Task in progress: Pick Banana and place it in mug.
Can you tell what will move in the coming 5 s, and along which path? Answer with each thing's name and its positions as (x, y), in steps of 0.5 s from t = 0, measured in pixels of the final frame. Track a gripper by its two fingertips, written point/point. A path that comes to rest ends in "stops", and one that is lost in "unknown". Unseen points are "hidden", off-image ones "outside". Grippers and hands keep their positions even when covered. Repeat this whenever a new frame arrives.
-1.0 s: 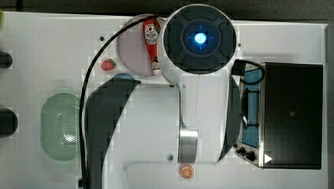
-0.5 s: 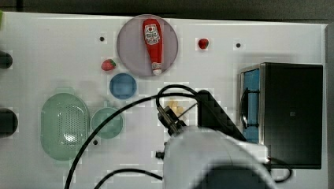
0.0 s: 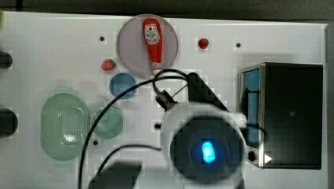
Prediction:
yellow peeled banana: hidden hidden hidden (173, 113) (173, 113) (172, 113) (170, 116) (169, 126) hidden (97, 137) (90, 133)
gripper: (192, 131)/(169, 104) (181, 143)/(163, 127) (190, 119)/(169, 109) (193, 121)/(174, 113) (186, 119)/(168, 113) (181, 115)/(173, 112) (183, 114)/(173, 111) (188, 124)/(175, 120) (154, 126)/(141, 122) (101, 137)/(89, 133) (89, 131)/(77, 126)

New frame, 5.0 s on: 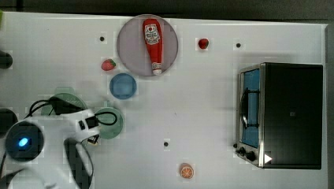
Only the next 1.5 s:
yellow peeled banana: (89, 133) hidden (110, 125) hidden
gripper: (89, 130)/(78, 125) (110, 141)/(93, 131) (105, 122)/(82, 107) (117, 125)/(91, 105)

